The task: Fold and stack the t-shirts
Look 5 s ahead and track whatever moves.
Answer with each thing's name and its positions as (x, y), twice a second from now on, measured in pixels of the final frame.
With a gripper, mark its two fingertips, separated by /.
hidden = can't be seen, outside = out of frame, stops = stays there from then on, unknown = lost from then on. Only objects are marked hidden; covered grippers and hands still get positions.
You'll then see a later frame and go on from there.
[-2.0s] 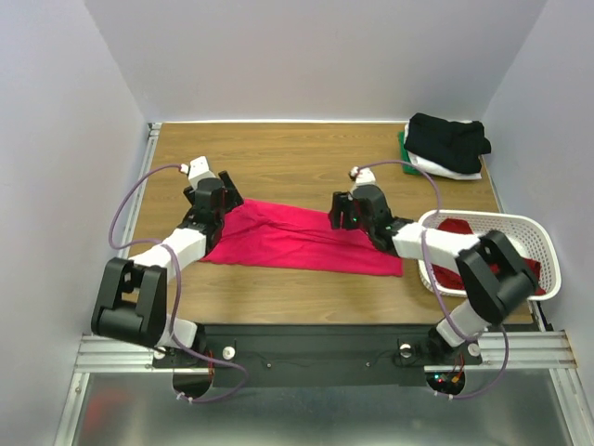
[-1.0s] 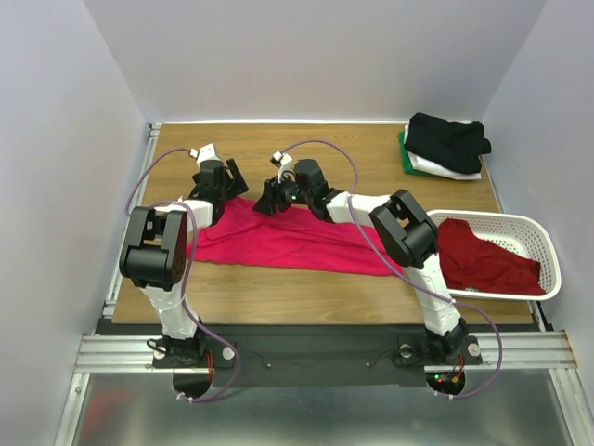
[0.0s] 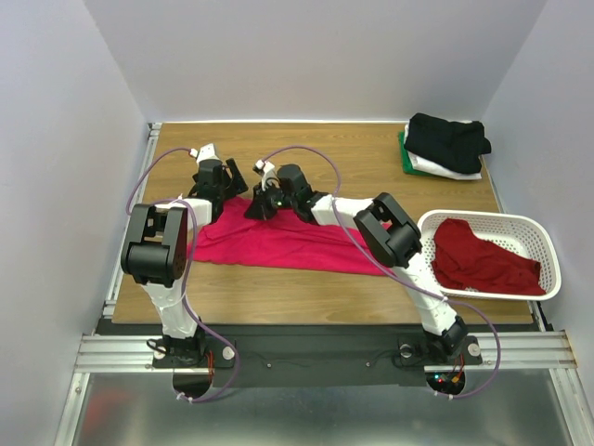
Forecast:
robot's left gripper: (221, 190)/(243, 181) (220, 190)/(243, 182) (220, 190)/(243, 181) (221, 191)/(243, 183) (221, 191)/(243, 183) (221, 191)/(243, 183) (221, 190)/(243, 182) (221, 191)/(243, 183) (221, 191)/(243, 183) (218, 191)/(241, 182) (203, 189)/(226, 177)
robot's right gripper: (244, 215)/(245, 215) (247, 231)/(247, 231) (249, 243)/(254, 237) (254, 258)/(258, 248) (256, 248)/(262, 237) (240, 242)/(247, 226) (234, 248)/(240, 232) (229, 257)/(232, 246) (238, 270)/(239, 259) (249, 273)/(251, 256) (308, 215)/(323, 207)

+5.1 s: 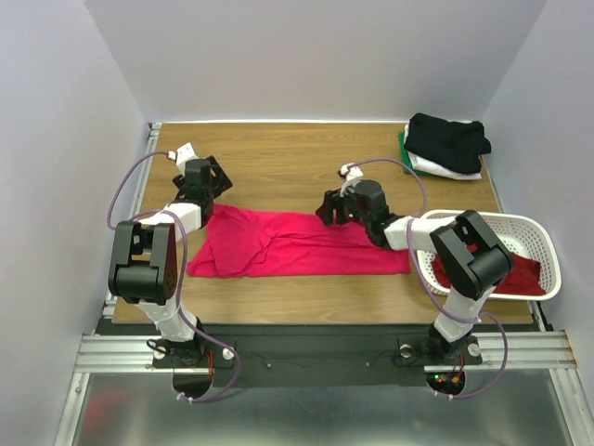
bright pink t-shirt: (295, 243) (295, 243) (295, 243) (293, 240) (291, 236) (284, 232) stops
robot's left gripper: (202, 190)/(225, 178) (207, 200)/(222, 192) (214, 203)/(217, 201) (216, 202)/(217, 201) (206, 187)/(207, 187) (195, 185)/(195, 184) (195, 184)/(195, 184) (196, 181)/(197, 181) (195, 181)/(195, 181) (187, 186)/(187, 186) (177, 185)/(189, 174)
robot's right gripper: (314, 213)/(329, 206) (337, 208)/(354, 205) (346, 207)/(363, 205) (358, 212)/(376, 211) (361, 215)/(380, 216) (367, 217)/(388, 219) (371, 217)/(393, 220) (376, 218)/(391, 221) (386, 219)/(386, 219) stops

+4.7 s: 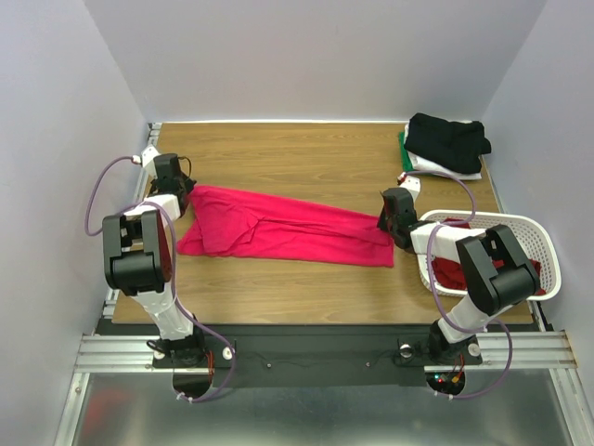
bright pink t-shirt: (283, 229) (284, 229) (284, 229) (287, 227) (289, 226) (289, 225) (286, 227) (282, 230) (279, 230) (277, 226) (273, 221)
robot's left gripper: (183, 183)/(184, 183) (179, 180)/(197, 165) (223, 192)/(245, 181) (232, 201)/(255, 191) (239, 193)/(262, 183) (246, 175)/(268, 165) (254, 158)/(275, 148) (240, 144)/(264, 135) (230, 177)/(255, 168) (236, 179)/(261, 171) (248, 163)/(271, 156)
robot's right gripper: (388, 218)/(388, 218) (388, 218)/(390, 219) (382, 207)/(405, 212) (357, 219)/(378, 220) (346, 223)/(367, 223) (336, 234)/(357, 233) (323, 250)/(343, 248) (313, 271)/(332, 265) (325, 268)/(346, 263) (321, 275)/(341, 269) (306, 285)/(324, 277)

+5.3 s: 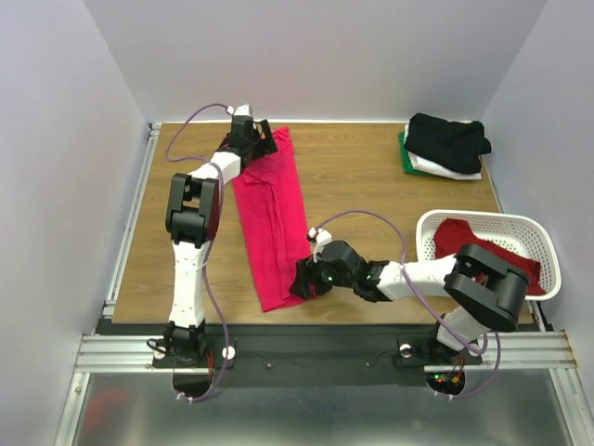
bright pink t-shirt: (270, 218) (269, 218) (269, 218) (269, 218) (269, 218) (272, 218) (275, 216) (276, 216) (277, 216) (275, 216) (270, 205)
robot's left gripper: (253, 152)/(276, 145) (251, 135)/(277, 129) (237, 198)/(267, 189) (230, 243)/(258, 231) (238, 261)/(266, 250) (251, 280)/(277, 272) (268, 293)/(289, 287) (271, 296)/(291, 290) (285, 289)/(289, 288) (279, 289)/(279, 289) (271, 266)/(271, 266)
robot's right gripper: (291, 293)/(307, 283) (300, 291)/(320, 280) (309, 292)/(329, 281) (302, 293)/(319, 283) (306, 298)/(312, 295) (325, 289)/(325, 288) (330, 286)/(330, 286) (331, 284)/(331, 284) (334, 283)/(334, 283) (330, 280)/(330, 280) (318, 261)/(318, 261)

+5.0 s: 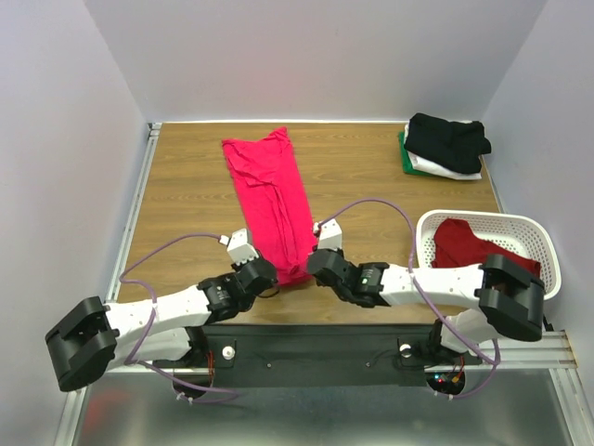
bright pink t-shirt: (270, 206) (266, 195) (266, 187) (265, 184) (265, 182) (265, 182) (265, 181) (267, 179) (276, 202) (273, 205) (267, 211)
robot's left gripper: (273, 267)/(273, 267) (263, 235)/(263, 235) (251, 203)/(251, 203) (249, 197)/(249, 197) (247, 190)/(247, 190) (231, 168)/(256, 158) (265, 202)/(287, 198) (275, 210)/(295, 207) (286, 233)/(305, 233) (280, 239)/(300, 239) (276, 243)/(296, 243)
robot's right gripper: (319, 262)/(319, 262) (312, 233)/(313, 233) (299, 195)/(299, 195) (293, 182)/(293, 182) (289, 174)/(292, 173) (286, 174)/(312, 165) (289, 188)/(314, 178) (289, 193)/(313, 183) (277, 212)/(297, 200) (269, 219)/(288, 207) (258, 187)/(280, 177)

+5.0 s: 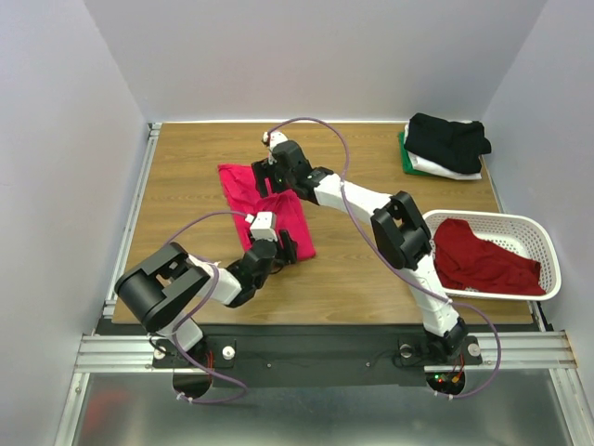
robot's left gripper: (276, 243)/(296, 243) (273, 232)/(296, 233) (269, 225)/(293, 226) (263, 225)/(287, 224) (252, 218)/(276, 215) (243, 200)/(267, 196) (253, 208)/(277, 205) (259, 219)/(282, 216) (241, 213)/(263, 208) (244, 233)/(267, 227) (251, 266)/(272, 257)
robot's right gripper: (258, 186)/(280, 176) (285, 198)/(309, 189) (301, 228)/(325, 218) (295, 243)/(317, 232) (295, 244)/(318, 233) (292, 242)/(313, 231) (292, 241)/(313, 230) (292, 241)/(313, 230) (292, 241)/(314, 230) (292, 242)/(314, 233) (293, 255)/(315, 246)

